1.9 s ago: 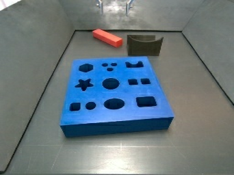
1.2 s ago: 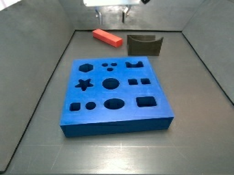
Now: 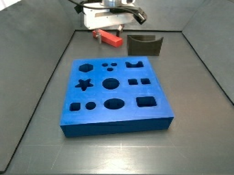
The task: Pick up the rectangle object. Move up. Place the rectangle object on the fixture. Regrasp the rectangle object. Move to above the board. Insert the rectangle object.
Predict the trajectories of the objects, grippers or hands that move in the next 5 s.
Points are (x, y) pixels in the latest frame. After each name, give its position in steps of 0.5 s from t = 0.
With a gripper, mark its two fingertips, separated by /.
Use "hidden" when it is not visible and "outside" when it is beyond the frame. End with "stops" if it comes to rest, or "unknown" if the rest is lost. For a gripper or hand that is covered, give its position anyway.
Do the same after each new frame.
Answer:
red rectangular block: (107, 38) (106, 38) (107, 39) (107, 38) (107, 30) (107, 22) (108, 14) (108, 5) hidden hidden hidden
gripper: (118, 39)/(102, 43) (113, 42)/(106, 44) (114, 42)/(107, 44) (114, 41)/(107, 43) (114, 34)/(107, 35) (115, 26)/(107, 27) (115, 17)/(108, 19) (115, 8)/(107, 9) outside outside outside

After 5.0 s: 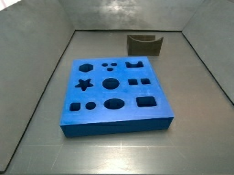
red rectangular block: hidden hidden (138, 3) (143, 7) (146, 9) (146, 18) (146, 28) (145, 38) stops
gripper: outside outside (146, 6)/(134, 7) (152, 7)/(140, 7) (156, 7)/(144, 6) (155, 13)/(143, 12) (153, 30)/(142, 29) (160, 34)/(136, 34) (164, 17)/(138, 16) outside outside

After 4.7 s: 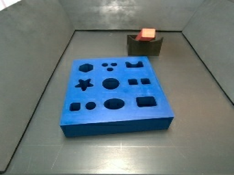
red rectangular block: (145, 38) (145, 38) (145, 38) (145, 38) (145, 38) (145, 38) (145, 38) (145, 38) (144, 35) (141, 28) (137, 22)
gripper: outside outside outside outside outside outside outside (163, 16)/(138, 16) (160, 33)/(137, 34) (152, 41)/(142, 41) (145, 25)/(134, 24)

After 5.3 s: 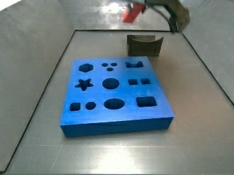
red rectangular block: (134, 10) (124, 0) hidden hidden hidden (113, 1) (111, 2) (111, 4) (129, 14) (150, 29) (164, 39)
gripper: (141, 12)/(130, 12) outside outside outside outside outside outside outside outside (171, 9)/(145, 9) (184, 36)/(160, 39)

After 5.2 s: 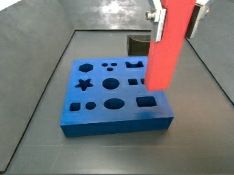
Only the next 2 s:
red rectangular block: (169, 42) (164, 54) (160, 63) (156, 70) (155, 77)
gripper: (184, 37)/(160, 40) (178, 50)/(156, 53) (173, 60)/(152, 62) (169, 66)/(149, 68) (167, 76)/(148, 78)

